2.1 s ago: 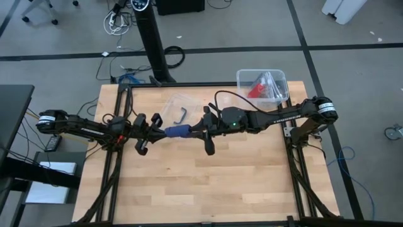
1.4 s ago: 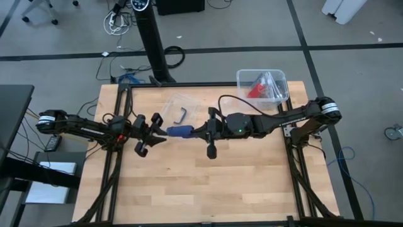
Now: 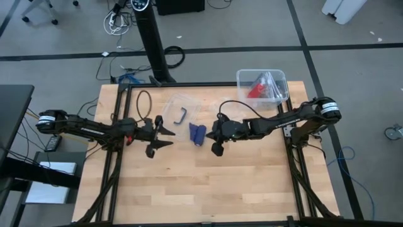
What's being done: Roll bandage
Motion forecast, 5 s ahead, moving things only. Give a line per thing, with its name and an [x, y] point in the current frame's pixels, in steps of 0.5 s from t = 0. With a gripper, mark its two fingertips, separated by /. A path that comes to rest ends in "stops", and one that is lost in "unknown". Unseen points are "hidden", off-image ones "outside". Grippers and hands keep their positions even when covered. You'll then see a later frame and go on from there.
blue bandage: [197, 134] [195, 134] [195, 134] [195, 137] [196, 140] [196, 141] stops
robot's left gripper: [175, 135]/[173, 143] [175, 133]/[175, 140] [170, 127]/[171, 131] [171, 126]/[172, 128] [178, 136]/[178, 137] [178, 140]/[179, 142] [189, 142]/[190, 143] stops
robot's right gripper: [206, 136]/[206, 136] [203, 134]/[203, 134] [198, 133]/[198, 133] [193, 134]/[193, 134] [194, 138]/[194, 138] [204, 139]/[204, 139] [202, 140]/[202, 140] [199, 142]/[199, 142] [198, 141]/[198, 141] [196, 136]/[198, 134] [195, 135]/[198, 133]

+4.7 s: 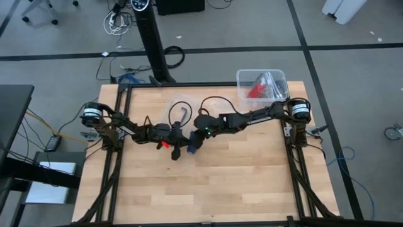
robot's left gripper: [192, 143]/[192, 144] [193, 143]/[193, 144] [193, 142]/[193, 144] [193, 142]/[193, 143] [193, 145]/[193, 146] [195, 148]/[195, 148] [194, 155]/[194, 157] [194, 149]/[194, 155] [194, 146]/[194, 154] [190, 141]/[191, 148] [177, 143]/[178, 149]
robot's right gripper: [191, 136]/[194, 134] [194, 135]/[197, 133] [193, 137]/[195, 136] [195, 139]/[195, 139] [199, 138]/[199, 138] stops

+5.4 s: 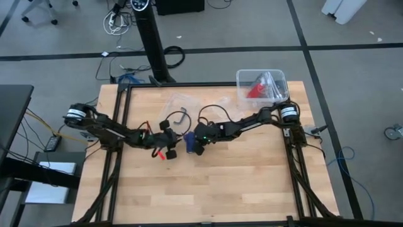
blue bandage: [190, 142] [191, 145] [191, 148] stops
robot's left gripper: [182, 136]/[182, 140] [189, 137]/[190, 140] [190, 140]/[190, 143] [190, 142]/[190, 145] [191, 143]/[191, 146] [192, 145]/[192, 147] [192, 149]/[192, 151] stops
robot's right gripper: [197, 139]/[197, 139] [196, 139]/[196, 139] [196, 146]/[196, 146] [202, 147]/[204, 144] [192, 140]/[193, 140] [196, 142]/[196, 142] [197, 141]/[197, 141] [193, 142]/[193, 141] [195, 147]/[195, 147] [199, 150]/[199, 150] [199, 140]/[199, 140]

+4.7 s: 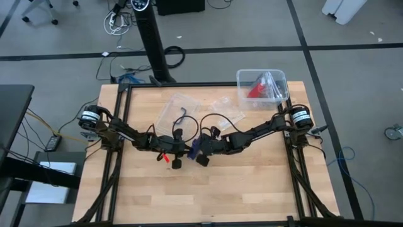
robot's right gripper: [198, 144]/[198, 144] [200, 143]/[200, 143] [200, 142]/[200, 142] [196, 142]/[196, 142] [197, 139]/[197, 139] [194, 140]/[194, 140] [199, 144]/[199, 144] [201, 152]/[201, 149] [201, 153]/[200, 149] stops

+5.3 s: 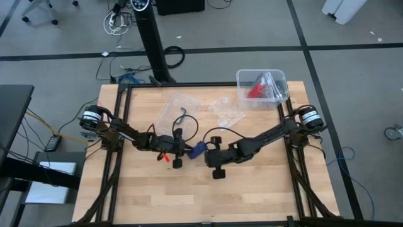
small clear zip bag: [227, 112] [227, 112] [227, 112] [226, 111] [225, 110] [224, 110] [223, 109] [223, 109] [222, 111] [218, 126] [217, 149]
robot's left gripper: [193, 149]/[193, 152] [194, 141]/[194, 144] [193, 142]/[192, 144] [192, 142]/[192, 145] [192, 140]/[192, 143] [192, 140]/[192, 143] [192, 140]/[192, 143] [192, 141]/[192, 143] [193, 140]/[192, 142] [192, 138]/[192, 141] [190, 138]/[190, 144]
robot's right gripper: [206, 158]/[206, 157] [226, 137]/[226, 137] [233, 125]/[233, 121] [231, 121]/[231, 121] [230, 122]/[230, 121] [231, 119]/[231, 116] [231, 120]/[230, 117] [230, 119]/[229, 117] [225, 119]/[225, 119] [213, 134]/[213, 134] [214, 138]/[214, 138]

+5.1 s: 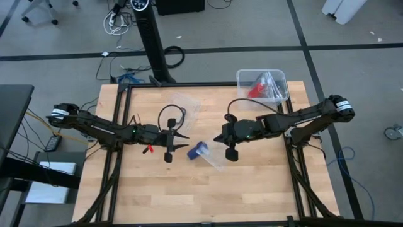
small clear zip bag: [217, 153] [216, 151] [215, 147] [214, 144] [213, 145] [212, 149] [213, 151] [213, 151] [214, 148] stops
robot's left gripper: [189, 138]/[189, 145] [189, 139]/[188, 145] [189, 138]/[189, 144] [190, 138]/[189, 144] [191, 141]/[190, 148] [193, 146]/[193, 151] [190, 146]/[190, 152] [189, 134]/[189, 139] [189, 134]/[189, 138] [190, 135]/[190, 139] [182, 134]/[181, 139]
robot's right gripper: [214, 140]/[214, 140] [206, 160]/[207, 157] [207, 161]/[208, 156] [210, 155]/[210, 154] [211, 148]/[211, 148] [202, 138]/[202, 138] [208, 160]/[208, 158] [208, 172]/[208, 164] [204, 163]/[205, 156] [207, 152]/[207, 151] [212, 147]/[212, 147]

